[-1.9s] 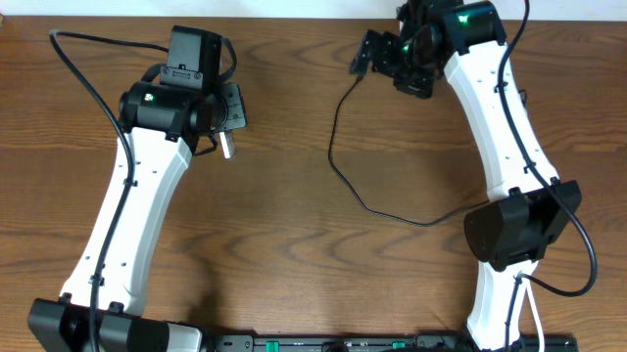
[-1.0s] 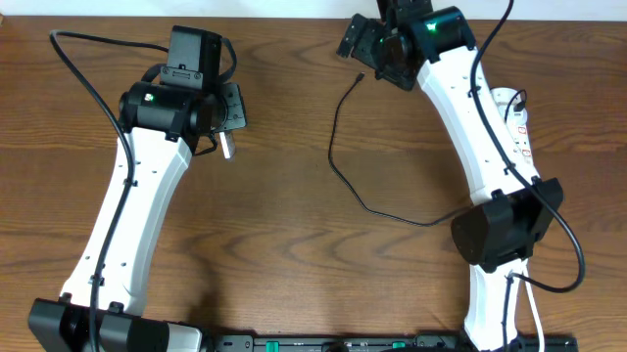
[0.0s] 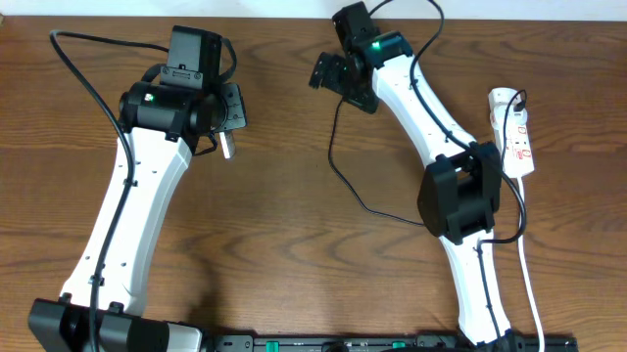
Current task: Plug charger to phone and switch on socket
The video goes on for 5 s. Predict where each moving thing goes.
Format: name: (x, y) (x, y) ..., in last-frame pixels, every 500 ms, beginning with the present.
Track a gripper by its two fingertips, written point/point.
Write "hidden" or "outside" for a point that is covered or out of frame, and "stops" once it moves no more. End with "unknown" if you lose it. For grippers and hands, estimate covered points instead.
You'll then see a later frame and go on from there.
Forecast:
Galaxy smartphone: (221, 110) (212, 108) (200, 108) (197, 109) (197, 109) (197, 109) (197, 109) (197, 110) (197, 110) (201, 109) (209, 108)
black charger cable: (408, 164) (408, 164) (408, 164) (408, 164) (409, 166) (414, 175) (420, 185) (425, 194) (428, 200) stops
robot's left gripper: (228, 103)/(229, 103) (227, 101)/(228, 101) (200, 100)/(201, 100) stops
robot's right gripper: (316, 84)/(355, 102) (310, 113)/(352, 127) (306, 137)/(348, 144) (323, 170)/(352, 171) (318, 179)/(342, 177) (329, 187)/(340, 185) (346, 206)/(346, 206) (346, 221)/(346, 221) (358, 227)/(358, 227) (350, 234)/(372, 226) (348, 194)/(392, 189)

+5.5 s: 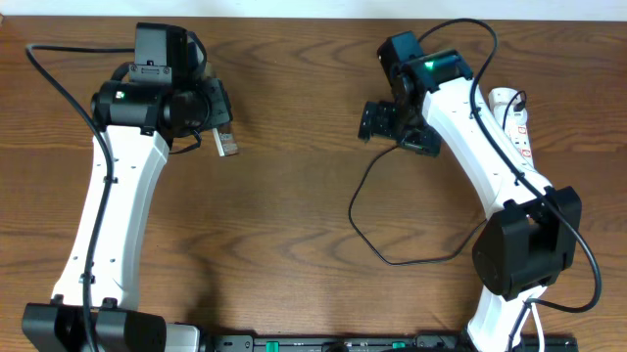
Galaxy smartphone: (217, 108) (230, 108) stops
robot's left gripper: (224, 102)/(226, 101) (238, 102)/(240, 102) stops
robot's right gripper: (368, 136)/(415, 149) (377, 119)/(420, 141) (377, 121)/(415, 144) (382, 130)/(408, 149) (398, 129)/(416, 148) (394, 137)/(408, 151) (397, 136)/(409, 149) stops

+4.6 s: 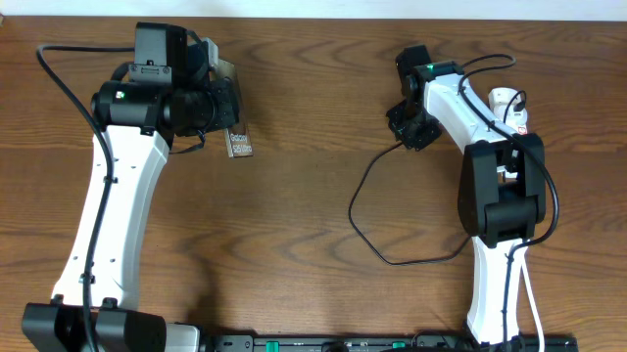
robot's right gripper: (402, 138)/(407, 145) (401, 138)/(407, 145) (400, 139)/(405, 144) (392, 140)/(397, 145) (382, 142)/(388, 148) (368, 146)/(377, 153) (351, 143)/(380, 161) (344, 148)/(376, 165) (344, 168)/(367, 176) (336, 185)/(357, 190) (329, 200)/(352, 203)

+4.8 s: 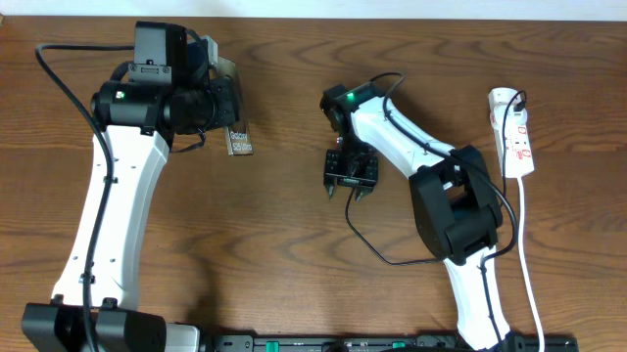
Galaxy smartphone: (233, 106) (233, 106) (233, 106) (243, 106) (258, 108) (273, 110) (281, 112) stops
robot's left gripper: (239, 99)/(240, 99) (239, 99)/(240, 99) (239, 98)/(240, 98) (246, 99)/(247, 99) (268, 101)/(269, 101) (286, 107)/(287, 107) stops
robot's right gripper: (332, 194)/(355, 198) (325, 212)/(349, 212) (328, 196)/(356, 195) (364, 156)/(399, 164) (363, 132)/(408, 147) (369, 122)/(414, 138) (376, 115)/(419, 134) (376, 125)/(401, 141) (384, 129)/(402, 143) (387, 133)/(399, 142) (383, 135)/(394, 144)

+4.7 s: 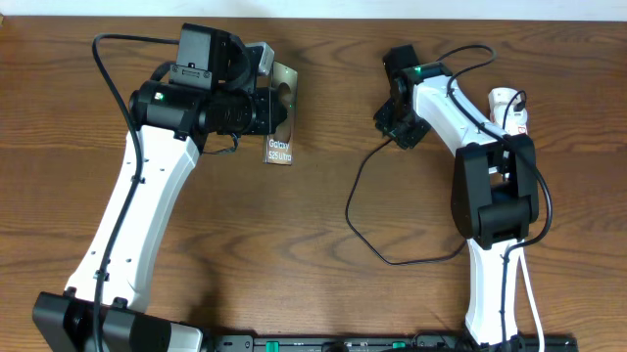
Galaxy smartphone: (281, 113) (282, 108) (283, 103) stops
robot's left gripper: (289, 109)/(291, 109) (290, 109)/(291, 109) (290, 107)/(291, 107) (292, 92)/(294, 92) stops
robot's right gripper: (387, 134)/(399, 144) (374, 136)/(386, 144) (362, 149)/(375, 156) (346, 148)/(369, 158) (366, 131)/(388, 144) (379, 124)/(398, 138) (386, 130)/(400, 141) (387, 131)/(398, 140) (386, 133)/(393, 139) (387, 134)/(393, 139) (387, 134)/(387, 134)

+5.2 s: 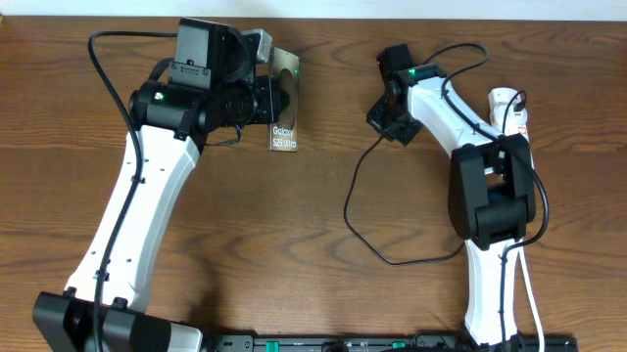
Galaxy smartphone: (284, 100) (298, 72) (311, 45) (320, 37) (322, 34) (320, 22) (319, 14) stops
black charger cable: (420, 197) (422, 194) (425, 192) (420, 187) (412, 180) (405, 168) (399, 157) stops
robot's left gripper: (292, 95)/(294, 95) (320, 77)/(321, 77) (323, 33)/(324, 33) (330, 30)/(330, 30) (330, 30)/(330, 30) (325, 12)/(326, 12) (326, 3)/(327, 3) stops
robot's right gripper: (386, 134)/(386, 134) (373, 121)/(373, 121) (374, 133)/(374, 133) (355, 137)/(355, 137) (349, 129)/(349, 129) (337, 122)/(337, 122) (334, 108)/(334, 108) (319, 111)/(319, 111) (320, 106)/(320, 106) (322, 108)/(322, 108) (324, 112)/(324, 112)

